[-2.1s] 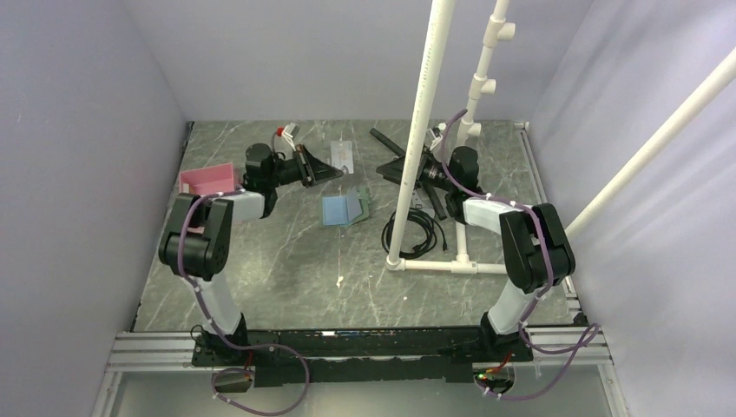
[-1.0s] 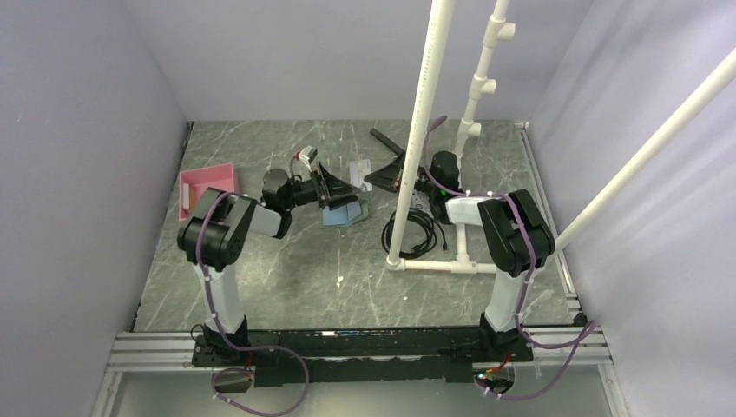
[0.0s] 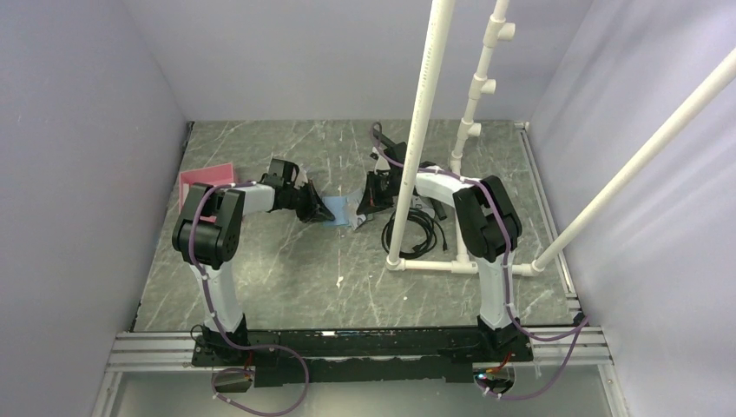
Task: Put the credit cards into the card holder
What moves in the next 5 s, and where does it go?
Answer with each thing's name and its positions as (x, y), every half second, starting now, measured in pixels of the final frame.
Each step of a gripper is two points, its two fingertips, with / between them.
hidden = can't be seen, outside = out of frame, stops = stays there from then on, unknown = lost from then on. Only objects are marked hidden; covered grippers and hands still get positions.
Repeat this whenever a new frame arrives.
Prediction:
silver credit card: (361, 217) (360, 213) (357, 208) (354, 205) (349, 206) (343, 210) stops
robot's right gripper: (359, 213)/(359, 213) (359, 211)/(359, 211) (353, 207)/(353, 207) (351, 205)/(351, 205) (351, 208)/(355, 210) (343, 213)/(345, 213) (345, 213)/(349, 213) (346, 215)/(349, 215) (348, 215)/(350, 215) stops

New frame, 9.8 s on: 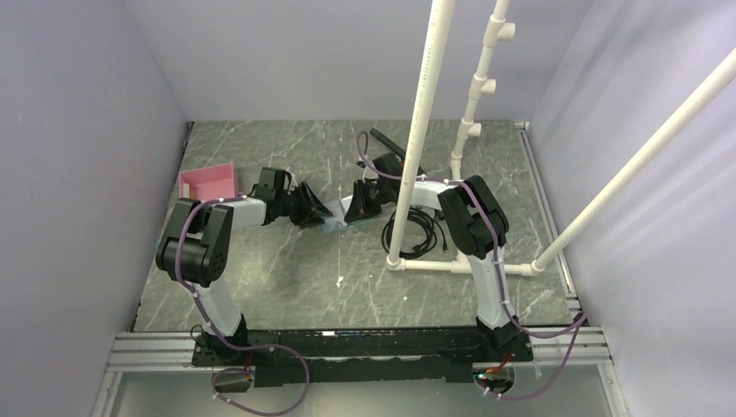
silver credit card: (335, 214) (332, 213) (333, 214) (358, 209) stops
robot's left gripper: (324, 220)/(332, 214) (323, 222)/(331, 214) (329, 216)/(336, 209) (347, 204)/(355, 197) (312, 195)/(325, 182) (203, 202)/(233, 188) (176, 202)/(208, 197) (172, 210)/(199, 208) (177, 211)/(192, 210) stops
robot's right gripper: (345, 220)/(346, 220) (343, 219)/(344, 219) (342, 219)/(344, 219) (366, 195)/(371, 197) (384, 201)/(391, 203) (372, 206)/(380, 208) (371, 205)/(378, 206) stops

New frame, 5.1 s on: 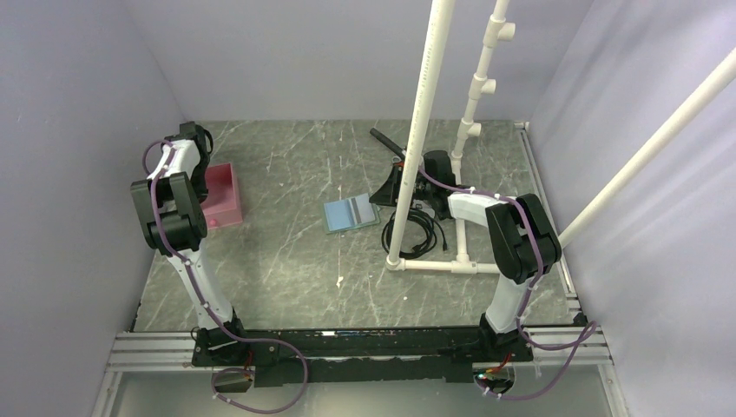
robot's left gripper: (179, 209)/(191, 209) (175, 208)/(192, 208) (177, 196)/(188, 195) (184, 200)/(195, 199) (186, 202)/(199, 203) (185, 202)/(197, 204) (183, 200)/(192, 202) (184, 200)/(187, 201) (184, 199)/(185, 199) (190, 202)/(190, 202) (188, 183)/(188, 183)

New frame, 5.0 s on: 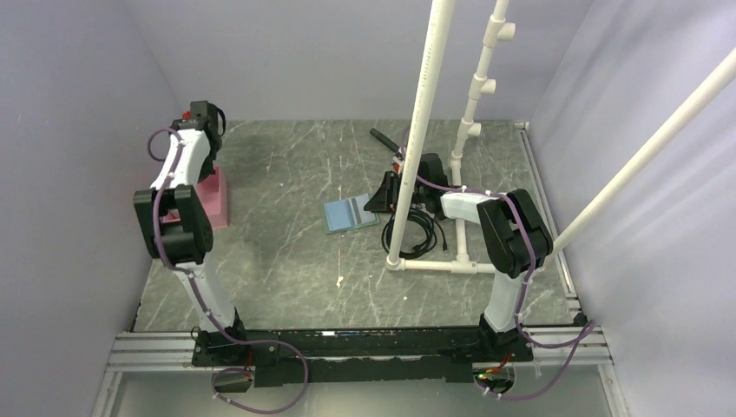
orange credit card: hidden (263, 138) (332, 188) (339, 206) (341, 212) (343, 218) (350, 216) (353, 211) (356, 210) (358, 209) (362, 208)
robot's left gripper: (189, 185)/(189, 185) (255, 143)/(255, 143) (323, 188)/(323, 188) (334, 211)/(334, 211) (335, 219)/(335, 219) (336, 222)/(336, 222) (343, 219)/(343, 219) (346, 214)/(346, 214) (349, 214)/(349, 214) (353, 213)/(353, 213) (361, 210)/(361, 210)

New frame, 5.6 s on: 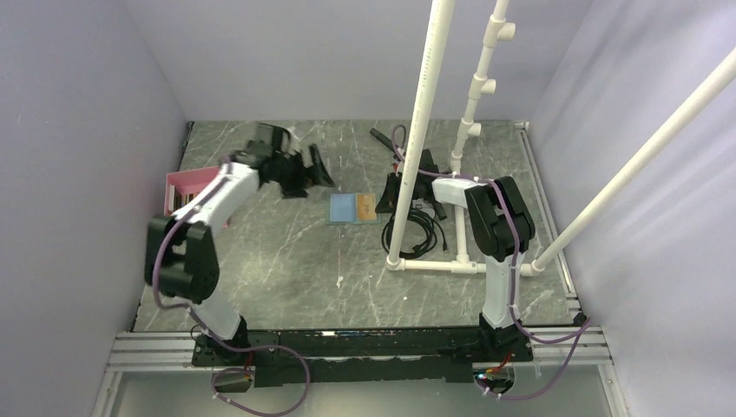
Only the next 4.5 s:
robot's left gripper: (309, 195)/(333, 185) (173, 206)/(207, 194) (155, 211)/(185, 205) (164, 207)/(175, 206) (175, 202)/(184, 201) (171, 202)/(181, 203) (171, 203)/(180, 204) (170, 202)/(176, 202) stops

